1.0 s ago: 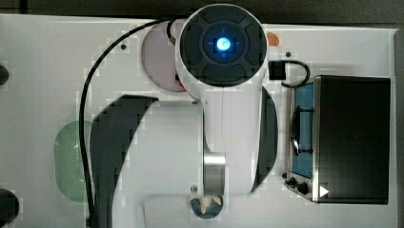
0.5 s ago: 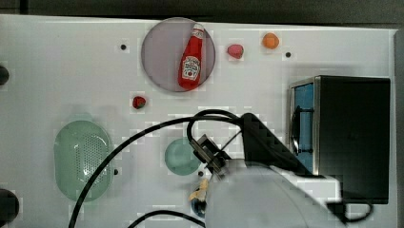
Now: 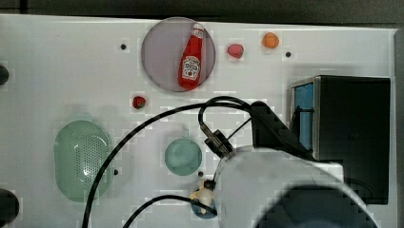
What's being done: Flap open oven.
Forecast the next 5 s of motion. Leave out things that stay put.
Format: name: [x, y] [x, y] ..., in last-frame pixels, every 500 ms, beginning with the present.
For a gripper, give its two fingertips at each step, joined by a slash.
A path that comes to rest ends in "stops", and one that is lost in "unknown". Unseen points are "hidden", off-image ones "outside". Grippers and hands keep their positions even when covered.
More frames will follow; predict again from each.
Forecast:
blue oven door with black handle: [303, 130] [303, 130] [303, 130] [303, 130] [303, 130] [303, 130] [303, 130] [303, 130] [297, 130] [283, 129] [269, 128]
gripper: [241, 169]/[228, 154] [239, 164]/[229, 154] [271, 143]/[259, 136] [295, 142]/[283, 139] [313, 141]/[301, 138] [320, 140]/[310, 138] [313, 138]/[302, 136] [311, 137]/[302, 136] [303, 134]/[292, 133] [271, 128]/[261, 128] [248, 131]/[240, 132]

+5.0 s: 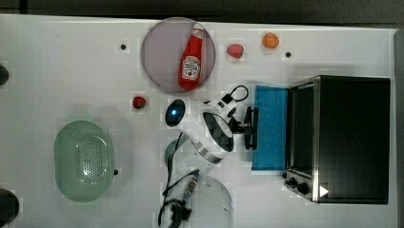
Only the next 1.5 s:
gripper: [249, 131]/[241, 131] [244, 132]/[237, 133] [243, 129]/[235, 129] [227, 106]/[219, 102]

